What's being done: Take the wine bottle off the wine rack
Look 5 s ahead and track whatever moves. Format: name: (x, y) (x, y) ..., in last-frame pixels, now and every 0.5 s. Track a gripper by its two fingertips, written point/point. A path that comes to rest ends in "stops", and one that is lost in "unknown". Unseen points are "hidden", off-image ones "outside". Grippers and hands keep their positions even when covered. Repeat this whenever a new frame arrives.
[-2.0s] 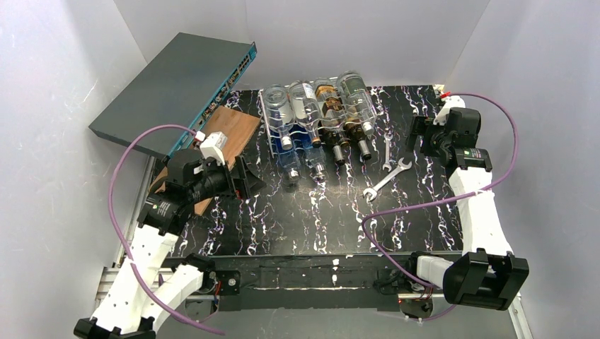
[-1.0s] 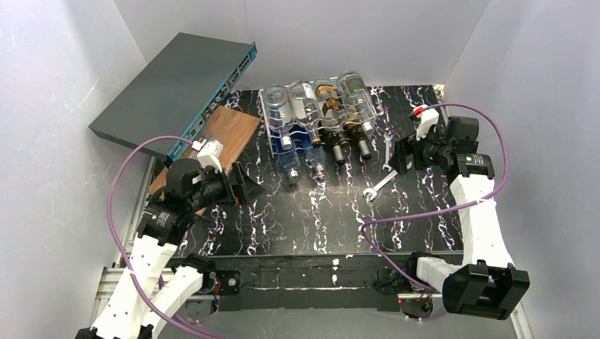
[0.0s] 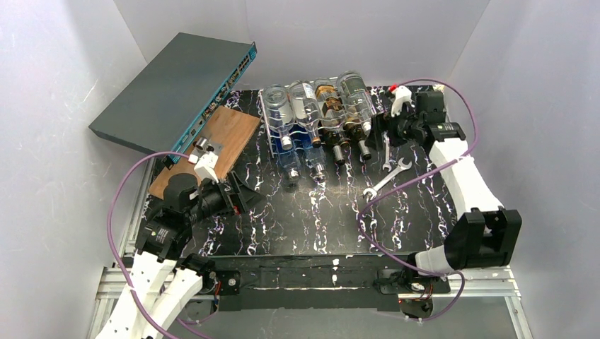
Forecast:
robot's left gripper: (245, 199)/(264, 195) (245, 204)/(264, 200) (243, 205)/(262, 201) (243, 207)/(262, 202) (243, 208)/(262, 203) stops
robot's right gripper: (366, 143)/(387, 135) (359, 126)/(381, 122) (356, 123)/(374, 120) (355, 123)/(371, 120) (354, 123)/(368, 122) (356, 122)/(366, 122) (357, 121)/(366, 120) (359, 123)/(368, 122) (360, 124)/(369, 123) (362, 129)/(371, 128) (365, 129)/(374, 128)

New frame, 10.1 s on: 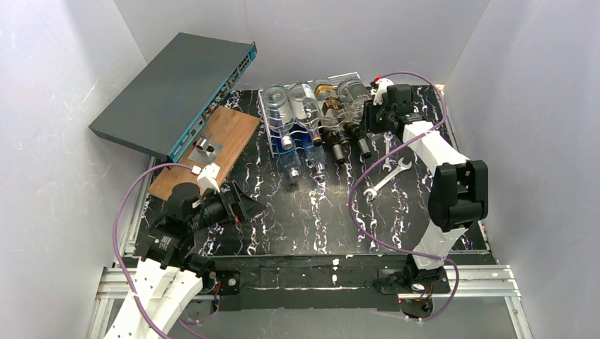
clear glass wine bottle: (358, 101) (361, 103) (364, 102) (367, 102) (370, 101) (390, 106) (415, 112) (423, 117) (413, 128) (396, 146) (371, 160)
robot's left gripper: (247, 211)/(265, 206) (247, 211)/(265, 206) (248, 211)/(265, 207) (249, 211)/(267, 208) (250, 209)/(268, 207) (250, 208)/(267, 208) (249, 209)/(266, 209) (250, 211)/(267, 210) (252, 213)/(268, 213) (256, 213)/(272, 213) (261, 214)/(279, 214)
robot's right gripper: (361, 126)/(370, 125) (364, 129)/(373, 128) (371, 126)/(380, 125) (374, 125)/(383, 123) (374, 130)/(384, 128) (389, 129)/(399, 129) (414, 136)/(423, 139) (415, 139)/(423, 143) (413, 156)/(422, 157) (402, 174)/(411, 171) (387, 185)/(393, 176)

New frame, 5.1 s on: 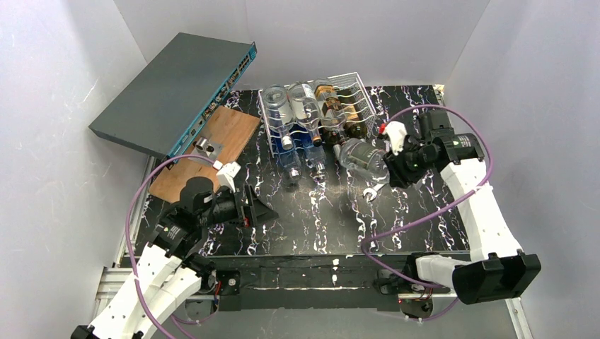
clear glass wine bottle: (368, 162) (343, 187) (330, 205) (326, 209) stops
robot's left gripper: (261, 214)/(278, 214) (261, 210)/(278, 206) (260, 215)/(278, 207) (255, 218)/(274, 211) (253, 221)/(272, 214) (253, 223)/(272, 216) (252, 224)/(272, 218) (252, 225)/(272, 219) (251, 222)/(271, 217) (255, 221)/(275, 217) (263, 219)/(281, 222)
robot's right gripper: (391, 183)/(398, 176) (377, 194)/(378, 183) (365, 196)/(361, 185) (357, 195)/(350, 185) (352, 196)/(345, 187) (347, 197)/(336, 183) (341, 204)/(321, 181) (325, 213)/(304, 188) (312, 210)/(295, 180) (317, 170)/(318, 136) (362, 162)/(376, 141)

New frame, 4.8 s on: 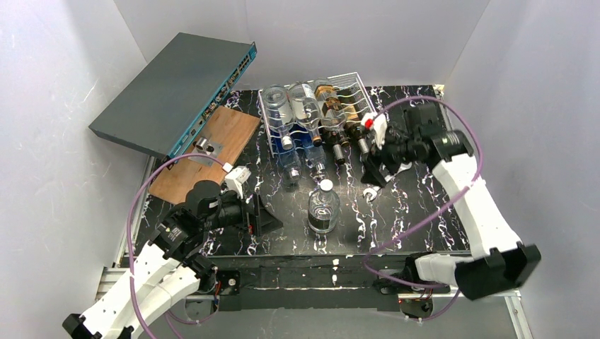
clear glass wine bottle: (323, 210) (323, 210) (323, 210) (323, 210) (324, 209) (324, 209) (324, 209) (354, 195) (376, 173) (393, 158) (401, 141)
robot's right gripper: (361, 180)/(372, 158) (352, 206)/(346, 176) (343, 204)/(336, 176) (327, 198)/(322, 171) (321, 201)/(316, 178) (320, 199)/(317, 185) (327, 196)/(324, 185) (360, 169)/(362, 160) (383, 144)/(389, 136) (395, 135)/(402, 128) (403, 109)/(413, 106)

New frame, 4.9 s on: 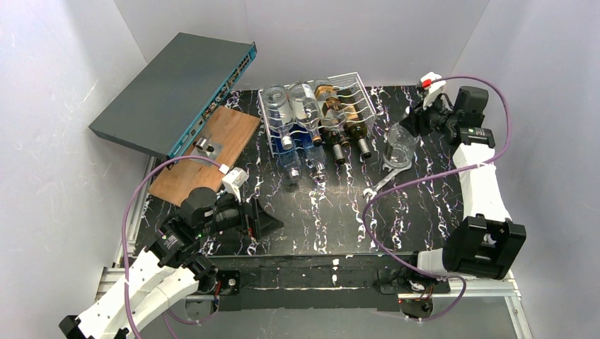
clear glass wine bottle: (401, 143) (399, 130) (398, 123) (393, 118) (386, 112) stops
robot's left gripper: (266, 214)/(283, 223) (268, 215)/(286, 222) (271, 215)/(290, 221) (273, 214)/(292, 219) stops
robot's right gripper: (401, 121)/(409, 115) (405, 104)/(415, 102) (401, 98)/(411, 95) (393, 89)/(403, 87) (382, 82)/(392, 79) (381, 77)/(391, 75) (383, 71)/(401, 68) (381, 71)/(407, 65) (377, 77)/(401, 62) (376, 85)/(395, 63) (382, 90)/(394, 64)

